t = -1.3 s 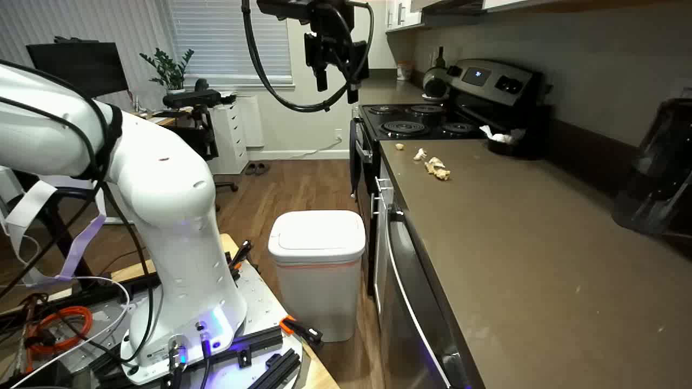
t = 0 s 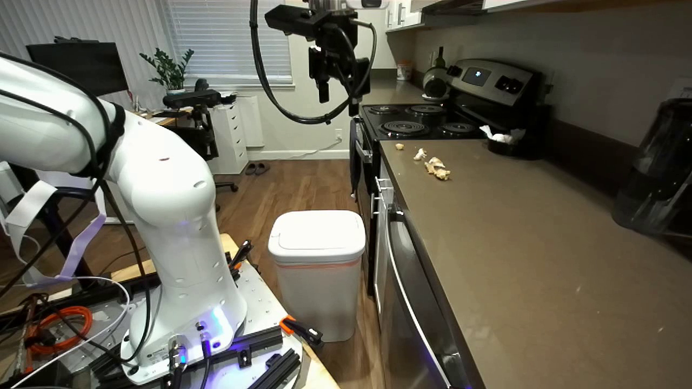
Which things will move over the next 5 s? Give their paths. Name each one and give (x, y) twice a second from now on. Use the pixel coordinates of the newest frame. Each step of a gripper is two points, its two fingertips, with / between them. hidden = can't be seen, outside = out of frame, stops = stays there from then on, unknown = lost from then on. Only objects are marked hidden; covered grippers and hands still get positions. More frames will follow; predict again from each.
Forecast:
gripper: (353, 115)/(326, 103) (346, 151)/(324, 136) (323, 173)/(303, 159) (318, 174)/(298, 159) (304, 187)/(285, 174) (315, 195)/(295, 184) (301, 198)/(282, 185) (301, 202)/(282, 190) (296, 218)/(278, 211) (289, 218)/(281, 215) (280, 219)/(279, 218)

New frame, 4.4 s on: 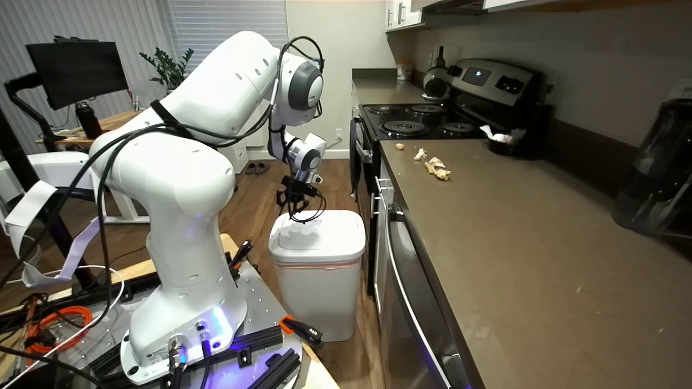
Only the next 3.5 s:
white trash can lid: (316, 230) (316, 230) (316, 229) (316, 229) (316, 228) (318, 222) (328, 213) (346, 205)
gripper: (290, 219)/(280, 215) (282, 217)/(281, 217) (277, 224)/(276, 224) (277, 227)/(276, 227) (275, 226)/(274, 226) (271, 214)/(270, 213) (271, 200)/(270, 200) (271, 190)/(269, 190)

